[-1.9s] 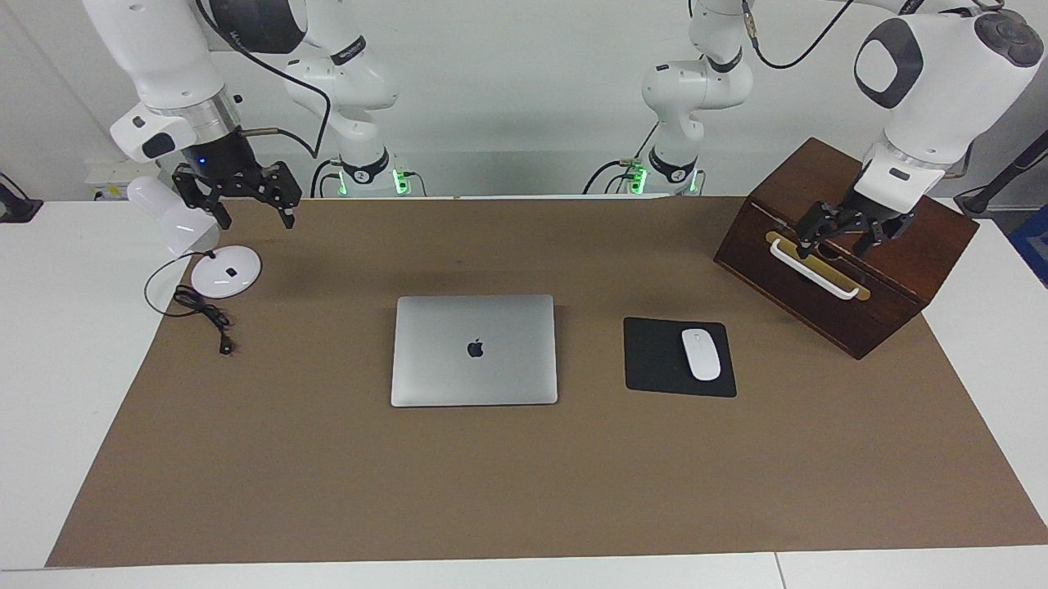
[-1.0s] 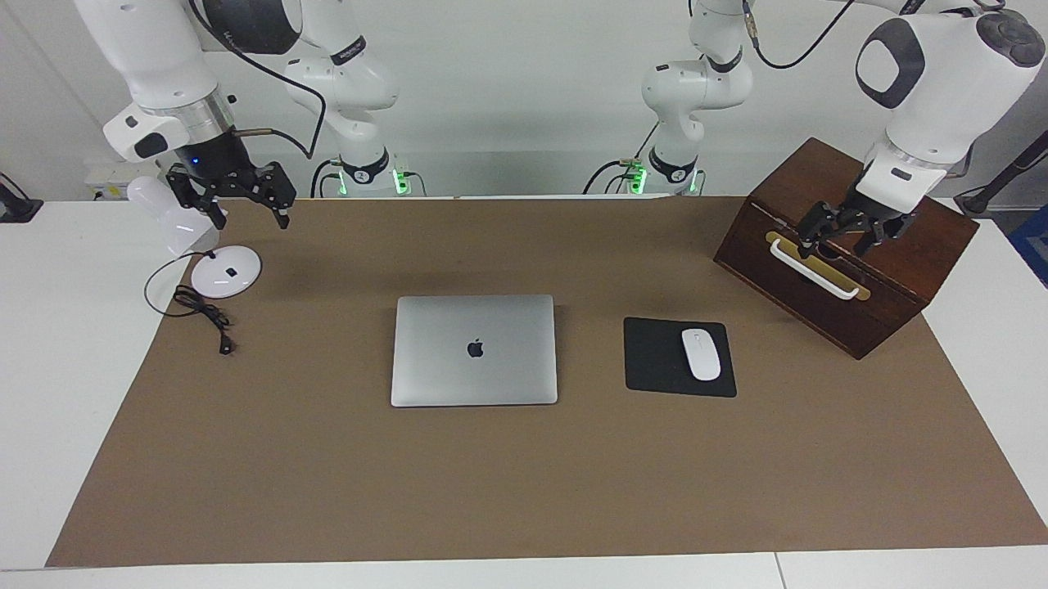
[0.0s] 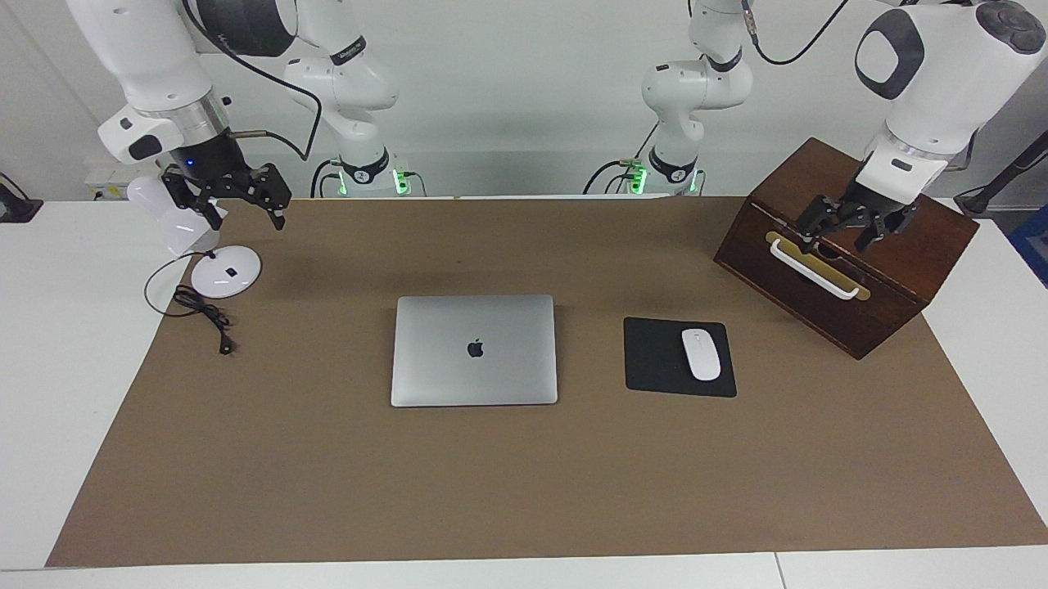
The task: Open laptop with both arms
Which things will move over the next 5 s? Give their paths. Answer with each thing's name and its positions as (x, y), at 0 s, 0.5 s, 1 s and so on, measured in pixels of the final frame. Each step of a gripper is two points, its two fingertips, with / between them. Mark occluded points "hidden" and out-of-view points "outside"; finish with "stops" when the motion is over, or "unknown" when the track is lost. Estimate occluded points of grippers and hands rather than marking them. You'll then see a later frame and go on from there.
robot's left gripper: (806, 249)/(858, 247) (809, 247)/(859, 245) (829, 252)/(834, 251) (843, 262)/(843, 262) (835, 290)/(835, 290) (787, 299)/(787, 299) (738, 290)/(739, 290) (680, 284)/(680, 284) (637, 280)/(637, 280) (593, 291)/(593, 291) (568, 287)/(568, 287)
robot's right gripper: (220, 226)/(278, 226) (222, 228)/(280, 228) (230, 244)/(286, 243) (262, 257)/(311, 253) (316, 266)/(354, 257) (362, 263)/(396, 255) (399, 254)/(423, 253) (411, 258)/(436, 256) (417, 258)/(442, 255) (437, 254)/(462, 250) (450, 262)/(476, 258)

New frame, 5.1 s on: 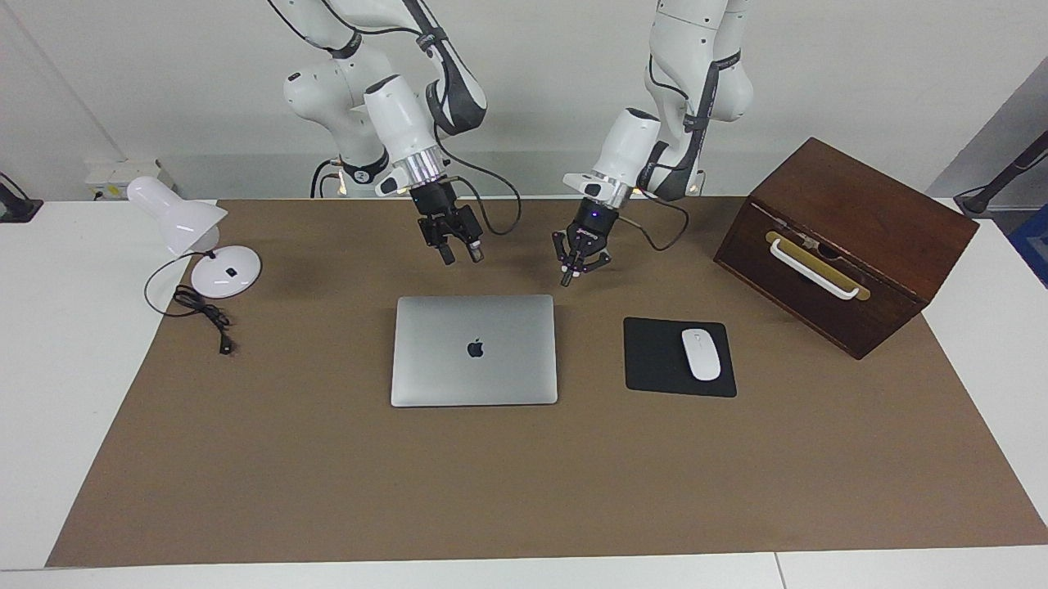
robot's left gripper: (563, 286)/(564, 287) (554, 294)/(554, 294) (548, 304)/(548, 305) (546, 312)/(546, 312) stops
robot's right gripper: (452, 264)/(477, 261) (452, 269)/(478, 268) (454, 271)/(480, 271) (456, 274)/(483, 275) (456, 277)/(483, 278) (456, 280)/(482, 283) (458, 289)/(484, 293) (455, 300)/(481, 304) stops

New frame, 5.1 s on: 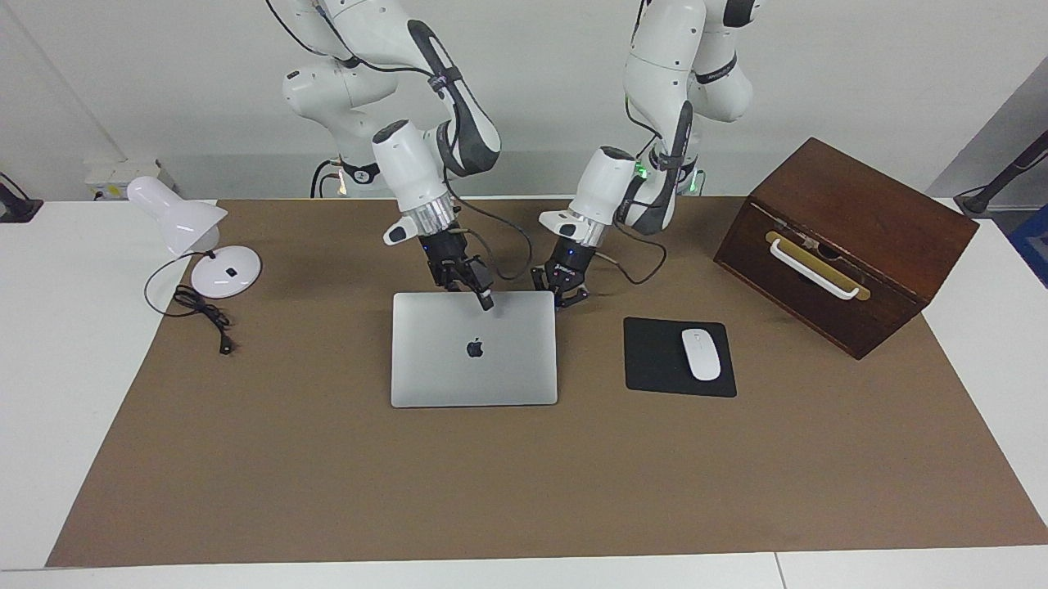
robot's right gripper: (462, 305)/(487, 308) (465, 309)/(490, 312) (469, 313)/(496, 316) (478, 313)/(505, 316) (481, 315)/(508, 318) (480, 320)/(509, 321) (479, 323)/(508, 323) (481, 334)/(511, 333) (481, 339)/(507, 341) (487, 341)/(507, 346) (491, 345)/(506, 353)

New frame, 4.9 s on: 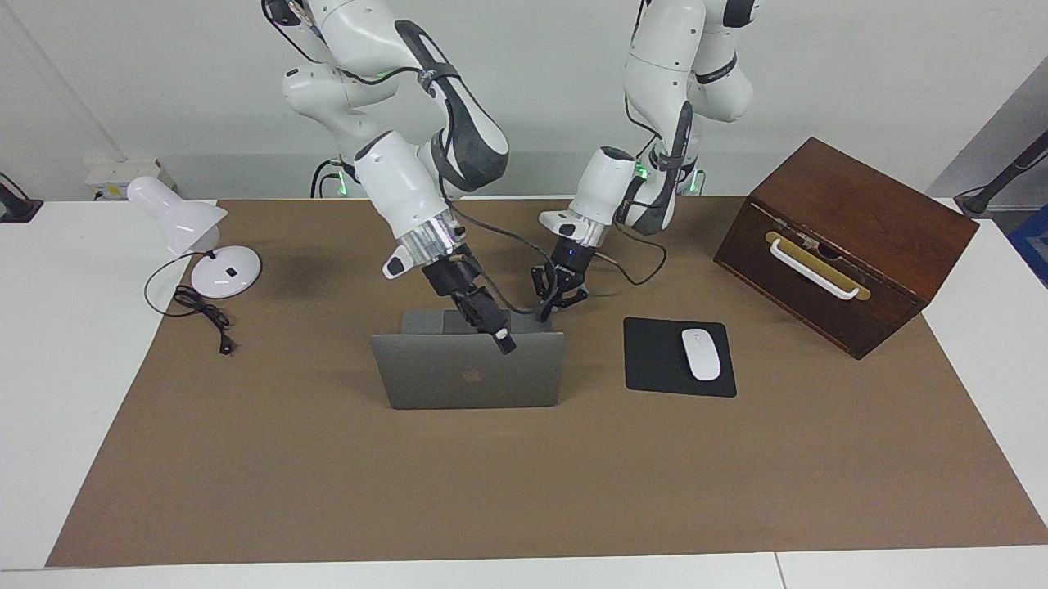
robot's left gripper: (543, 320)/(543, 320) (543, 320)/(543, 320) (543, 320)/(543, 320) (543, 320)/(543, 320) (547, 325)/(547, 325) (549, 331)/(549, 331) (552, 328)/(552, 328) (572, 323)/(573, 323) (595, 317)/(596, 317) (642, 305)/(642, 306) (700, 274)/(701, 275)
robot's right gripper: (491, 343)/(508, 351) (481, 354)/(494, 364) (473, 361)/(484, 372) (467, 366)/(476, 378) (463, 352)/(475, 367) (415, 330)/(437, 348) (351, 323)/(395, 329) (290, 325)/(347, 319) (215, 313)/(283, 303) (160, 265)/(230, 258) (184, 237)/(246, 233)

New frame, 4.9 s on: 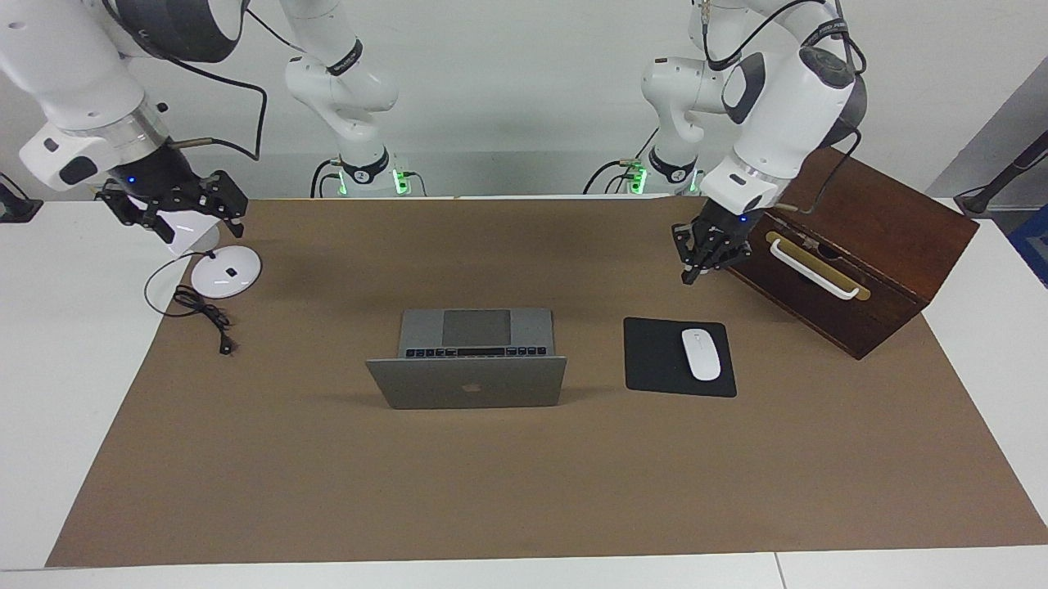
robot's left gripper: (687, 281)/(688, 281) (739, 262)/(739, 262) (797, 251)/(806, 253) (800, 240)/(850, 246) (804, 237)/(856, 243) (819, 239)/(874, 237) (817, 256)/(871, 253) (797, 246)/(848, 243) (801, 241)/(855, 239) stops
robot's right gripper: (174, 238)/(237, 233) (212, 226)/(270, 224) (241, 220)/(300, 217) (240, 221)/(298, 218) (234, 221)/(292, 219) (214, 221)/(272, 219) stops

